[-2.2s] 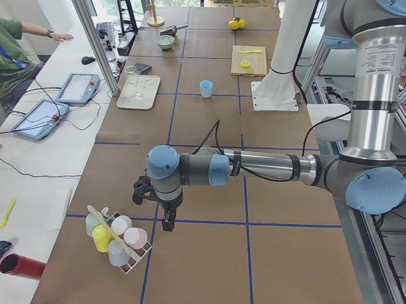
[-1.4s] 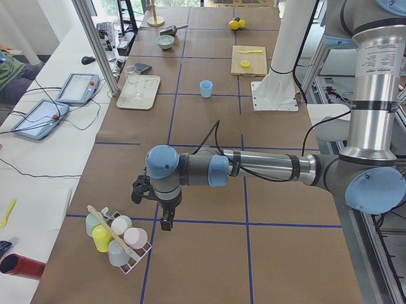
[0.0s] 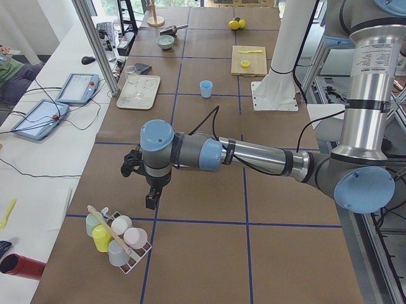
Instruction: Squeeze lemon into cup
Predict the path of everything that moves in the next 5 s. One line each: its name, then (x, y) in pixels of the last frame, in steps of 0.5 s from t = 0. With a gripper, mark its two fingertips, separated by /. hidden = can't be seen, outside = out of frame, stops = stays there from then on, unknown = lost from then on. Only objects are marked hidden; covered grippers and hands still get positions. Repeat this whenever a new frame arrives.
robot's left gripper: (152, 202)/(162, 181) (147, 176)/(157, 159) (153, 165)/(162, 148) (156, 157)/(163, 141) (155, 154)/(162, 138) (155, 152)/(162, 137) stops
robot's right gripper: (195, 3)/outside (189, 16)/(189, 12) (190, 34)/(192, 29) (212, 50)/(215, 45) (231, 62)/(232, 56) (237, 66)/(237, 60) (241, 67)/(241, 60) (243, 67)/(243, 60) stops

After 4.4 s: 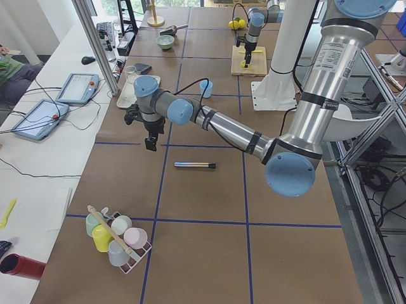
yellow lemon slice: (245, 63) (245, 63) (245, 63) (245, 63) (245, 63) (243, 62) (241, 60) (237, 58) (226, 63) (213, 69) (204, 76)
robot's right gripper: (245, 68)/(245, 61) (246, 69)/(246, 61) (245, 68)/(245, 62) (245, 68)/(245, 63) (245, 67)/(245, 62) (245, 64)/(244, 61) (241, 60)/(242, 57) (237, 58)/(237, 55) (224, 60)/(226, 58) (209, 70)/(211, 67) (201, 81)/(203, 78)

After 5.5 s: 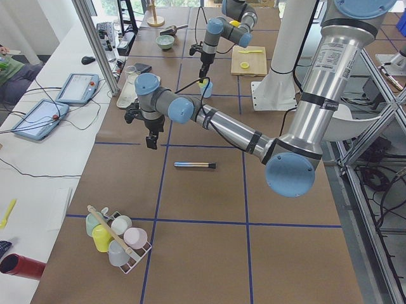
robot's left gripper: (155, 148)/(161, 133) (155, 148)/(161, 132) (155, 148)/(161, 132) (155, 148)/(161, 132) (159, 149)/(165, 134) (180, 155)/(183, 141) (187, 165)/(190, 151) (187, 169)/(189, 155) (188, 170)/(191, 156) (189, 170)/(191, 158) (190, 169)/(191, 160)
robot's right gripper: (201, 84)/(203, 80) (203, 82)/(205, 79) (203, 82)/(206, 78) (203, 82)/(207, 75) (204, 77)/(208, 69) (193, 54)/(195, 47) (186, 33)/(186, 26) (186, 27)/(186, 21) stops

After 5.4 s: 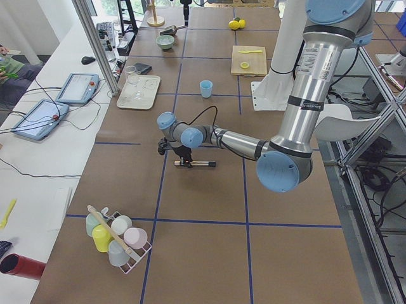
steel muddler with black tip: (195, 163) (184, 145) (173, 126) (166, 108) (168, 88) (169, 67) (175, 59) (184, 61) (193, 63) (197, 64) (200, 66)
robot's left gripper: (190, 168)/(191, 162) (185, 162)/(186, 158) (169, 143)/(171, 139) (159, 106)/(161, 102) (162, 82)/(165, 78) (162, 63)/(165, 59) (168, 55)/(171, 51) (178, 53)/(180, 49) (190, 59)/(191, 55) (193, 66)/(194, 63) (197, 65)/(198, 62)
robot's right gripper: (186, 27)/(186, 21) (186, 26)/(186, 20) (186, 25)/(186, 19) (188, 24)/(188, 19) (189, 23)/(189, 18) (190, 15)/(190, 10) (194, 6)/(193, 2) stops

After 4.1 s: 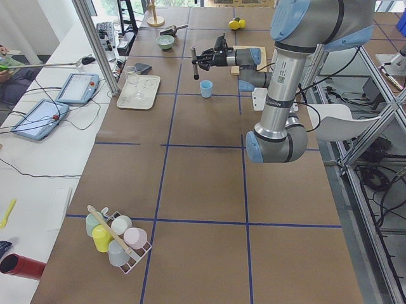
steel muddler with black tip: (195, 63) (198, 65) (201, 66) (202, 67) (202, 70) (203, 73) (204, 75) (205, 76) (205, 68) (205, 60) (204, 66)
robot's left gripper: (191, 61)/(193, 58) (194, 67)/(195, 63) (198, 65)/(199, 62) (198, 66)/(200, 63) (198, 69)/(200, 66) (200, 72)/(201, 69) (202, 74)/(203, 72) (202, 75)/(203, 73) (202, 72)/(204, 69) (203, 60)/(205, 57) (199, 52)/(202, 50)

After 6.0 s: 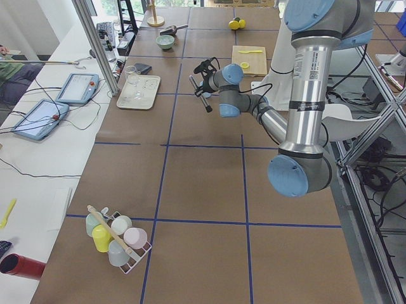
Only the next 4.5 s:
steel muddler with black tip: (200, 94) (202, 120) (200, 133) (198, 145) (196, 156) (195, 165) (194, 173) stops
robot's left gripper: (196, 91)/(199, 88) (196, 121)/(199, 116) (198, 145)/(200, 140) (198, 154)/(199, 150) (191, 161)/(192, 157) (189, 172)/(190, 168) (188, 176)/(189, 172) (188, 178)/(190, 169) (184, 175)/(188, 161) (167, 184)/(174, 167)

